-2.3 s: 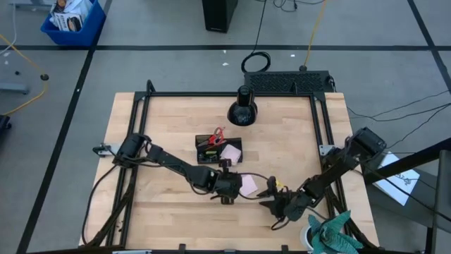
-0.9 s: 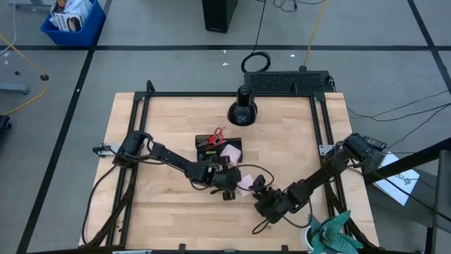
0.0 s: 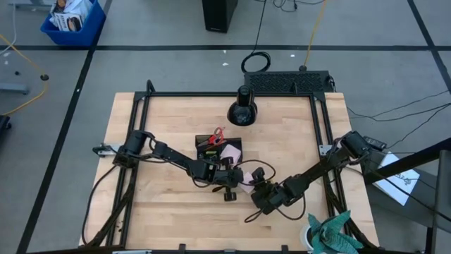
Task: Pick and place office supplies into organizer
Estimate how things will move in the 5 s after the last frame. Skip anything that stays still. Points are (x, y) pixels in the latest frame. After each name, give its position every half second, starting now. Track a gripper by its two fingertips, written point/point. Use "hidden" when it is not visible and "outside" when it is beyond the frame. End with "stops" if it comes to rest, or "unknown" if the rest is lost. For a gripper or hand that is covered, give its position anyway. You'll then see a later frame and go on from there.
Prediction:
pink sticky note pad: (246, 183) (252, 176) (237, 164) (232, 152) stops
robot's left gripper: (241, 179)/(241, 180) (233, 189)/(233, 190) (217, 203)/(216, 204) (209, 205)/(209, 207) stops
robot's right gripper: (256, 181)/(255, 178) (255, 174)/(254, 174) (239, 159)/(239, 159) (235, 148)/(235, 148) (235, 145)/(235, 145) (234, 150)/(234, 147) (231, 156)/(231, 149) (233, 169)/(233, 168) (233, 175)/(233, 175) (232, 162)/(232, 162) (230, 169)/(230, 169)

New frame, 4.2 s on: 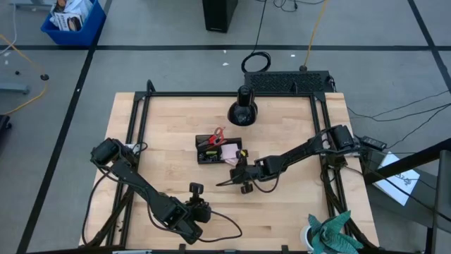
robot's left gripper: (209, 203)/(209, 204) (209, 203)/(209, 204) (209, 203)/(209, 204) (210, 189)/(210, 190) (215, 177)/(215, 178) (191, 159)/(191, 160) (189, 151)/(189, 151) (180, 149)/(180, 149) (176, 148)/(176, 149) (175, 148)/(175, 148) (176, 160)/(176, 160)
robot's right gripper: (233, 170)/(233, 170) (231, 163)/(231, 163) (232, 175)/(232, 175) (233, 168)/(233, 168) (243, 159)/(243, 159) (264, 145)/(264, 145) (271, 143)/(271, 143) (277, 133)/(277, 133) (280, 136)/(280, 136) (280, 136)/(280, 136) (275, 151)/(275, 151)

